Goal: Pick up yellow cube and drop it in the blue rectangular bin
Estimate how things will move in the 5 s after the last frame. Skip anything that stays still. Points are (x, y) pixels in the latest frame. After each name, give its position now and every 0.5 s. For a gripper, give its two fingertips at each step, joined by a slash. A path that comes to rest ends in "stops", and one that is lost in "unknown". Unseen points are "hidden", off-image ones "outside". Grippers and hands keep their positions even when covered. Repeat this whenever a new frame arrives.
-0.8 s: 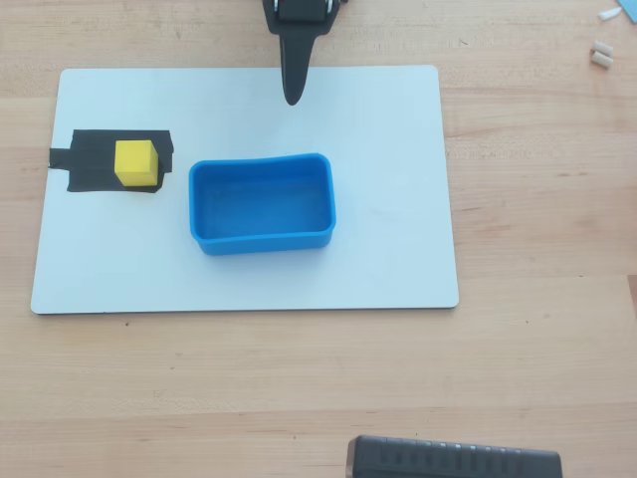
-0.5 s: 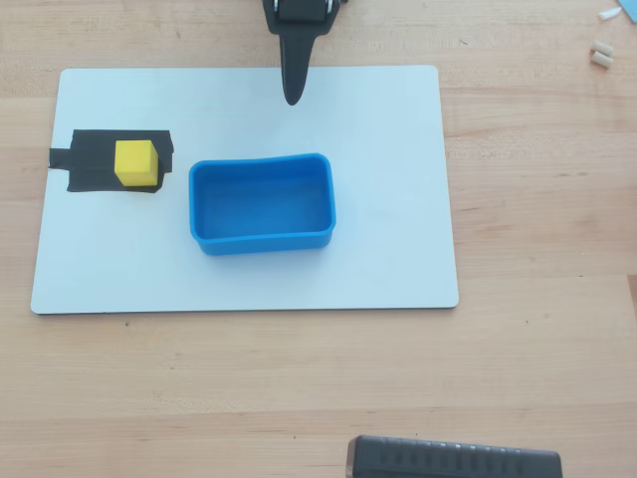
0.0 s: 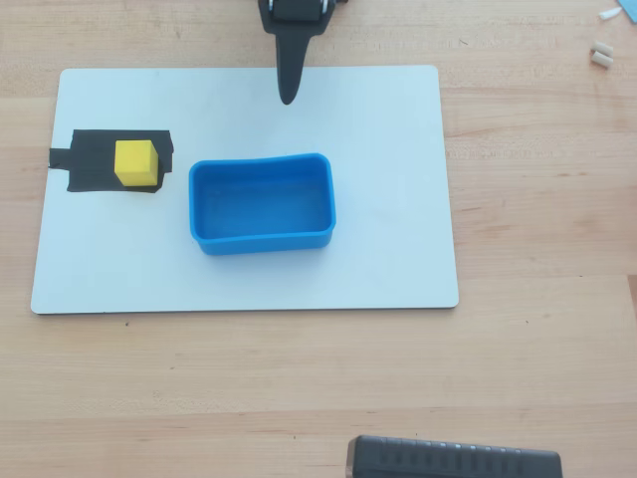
yellow cube: (136, 163) (136, 163) (136, 163) (136, 163) (136, 163) (136, 163) (152, 146) (190, 125) (255, 138) (248, 163) (257, 199)
gripper: (287, 103)/(287, 103) (258, 84)/(258, 84) (171, 95)/(171, 95) (127, 133)/(127, 133) (132, 127)/(125, 176) (149, 138)/(145, 191) (148, 145)/(145, 174) (199, 106)/(197, 138) (261, 141)/(264, 169) (252, 164)/(254, 187) (255, 146)/(257, 174)

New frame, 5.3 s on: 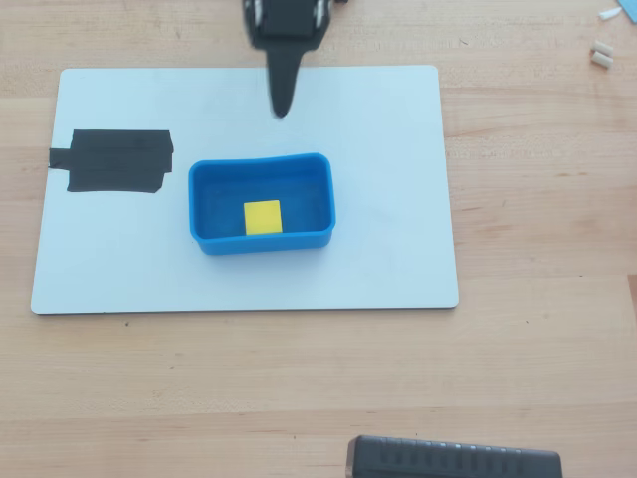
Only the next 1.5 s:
gripper: (279, 111)/(280, 113) (302, 103)/(302, 103) stops

